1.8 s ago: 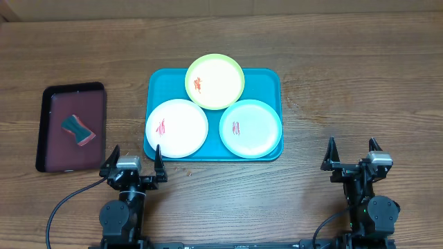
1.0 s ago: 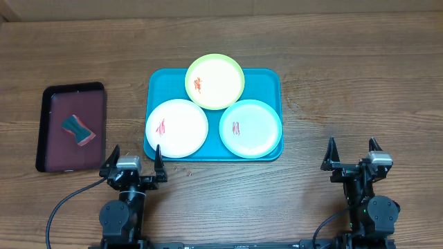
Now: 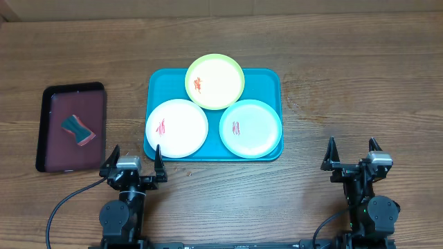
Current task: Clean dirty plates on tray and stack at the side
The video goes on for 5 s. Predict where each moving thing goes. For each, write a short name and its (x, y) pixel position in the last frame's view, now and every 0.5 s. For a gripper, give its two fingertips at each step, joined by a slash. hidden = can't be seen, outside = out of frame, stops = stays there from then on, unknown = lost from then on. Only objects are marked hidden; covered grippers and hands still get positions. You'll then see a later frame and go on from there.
robot's left gripper: (119, 147)/(157, 145) (119, 146)/(157, 145) (119, 146)/(157, 145) (122, 146)/(158, 145) (152, 141)/(174, 147) (131, 135)/(165, 146) (135, 140)/(169, 136) (134, 120)/(168, 110) (79, 128)/(109, 102) (63, 123)/(91, 97) (53, 137)/(75, 112)

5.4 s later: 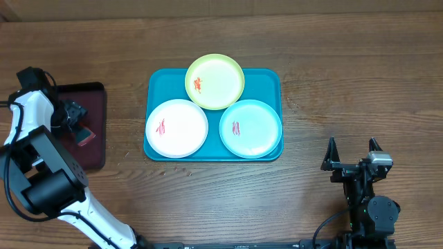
robot's left gripper: (59, 141)/(79, 119) (64, 135)/(80, 118) (68, 135)/(83, 122) (73, 134)/(79, 128) (71, 155)/(92, 137) (77, 146)/(88, 136) (71, 129)/(79, 122) (63, 143)/(87, 123) (76, 141)/(85, 134) (67, 139)/(86, 125) (80, 139)/(80, 138)

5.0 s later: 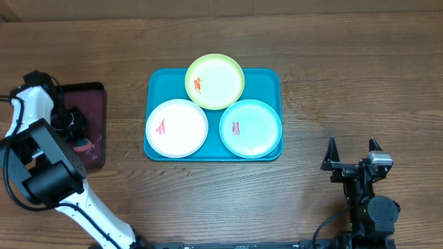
green and pink sponge: (79, 137) (69, 118) (64, 113) (62, 115) (73, 111) (125, 94) (145, 107) (165, 119) (181, 129) stops
robot's left gripper: (80, 139)/(80, 138) (63, 106)/(63, 106) (75, 127)/(75, 127) (60, 123)/(60, 123) (63, 97)/(63, 97) (145, 98)/(145, 98) (174, 125)/(175, 125) (177, 129)/(187, 126) (156, 106)/(168, 101) (144, 116)/(176, 103) (144, 113)/(176, 100)
robot's right gripper: (332, 138)/(370, 139) (332, 138)/(370, 139) (332, 138)/(370, 139) (332, 138)/(370, 139) (332, 138)/(370, 139) (332, 138)/(370, 139) (332, 138)/(370, 139) (332, 138)/(370, 139) (332, 138)/(370, 139) (332, 138)/(370, 139) (316, 142)/(349, 131)

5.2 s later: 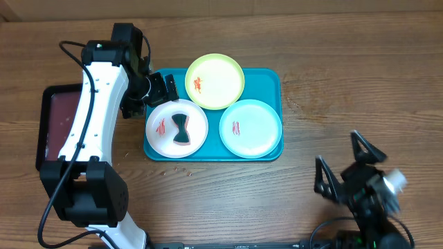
robot's left gripper: (144, 113)/(176, 100) (144, 113)/(176, 100) (144, 113)/(176, 100) (144, 114)/(176, 100) (144, 113)/(176, 100) (144, 113)/(176, 100) (144, 113)/(176, 100) (144, 112)/(176, 99) (146, 113)/(178, 101) (161, 126)/(174, 122) (176, 125)/(188, 122)
robot's right gripper: (322, 158)/(357, 133) (344, 134)/(388, 115) (311, 86)/(328, 60) (248, 104)/(280, 103) (213, 99)/(230, 96) (207, 110)/(219, 110) (204, 116)/(214, 115) (202, 115)/(212, 113) (207, 121)/(212, 120) (207, 123)/(211, 123) (206, 124)/(211, 124)

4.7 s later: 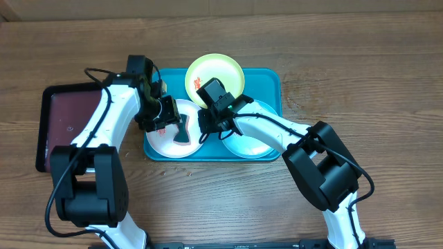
green and pink sponge: (181, 129) (181, 130) (177, 130) (165, 132) (164, 131) (180, 127) (172, 125) (164, 128) (181, 130) (158, 131) (141, 115)
robot's left gripper: (166, 126)/(181, 120) (176, 129)/(187, 126) (177, 130)/(177, 130) (155, 130)/(155, 130) (169, 129)/(169, 129) (183, 126)/(183, 126) (163, 122)/(163, 122) (160, 124)/(160, 124) (188, 129)/(188, 129) (150, 136)/(150, 136) (134, 105)/(134, 105)

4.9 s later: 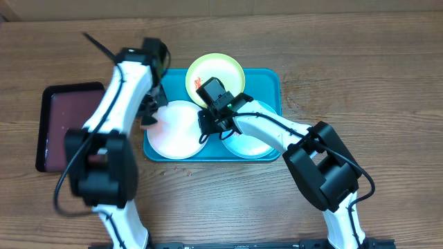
green and pink sponge: (150, 115) (107, 113) (145, 120) (158, 124) (171, 128) (171, 130) (172, 128) (172, 128) (160, 133) (173, 120) (179, 119)
robot's left gripper: (142, 112)/(142, 112) (102, 110)/(102, 110) (144, 118)/(144, 118) (182, 122)/(182, 122) (183, 125)/(184, 125) (161, 131)/(161, 131) (179, 123)/(180, 123) (175, 127)/(176, 126) (155, 131)/(155, 131) (176, 115)/(176, 115) (182, 115)/(182, 115)

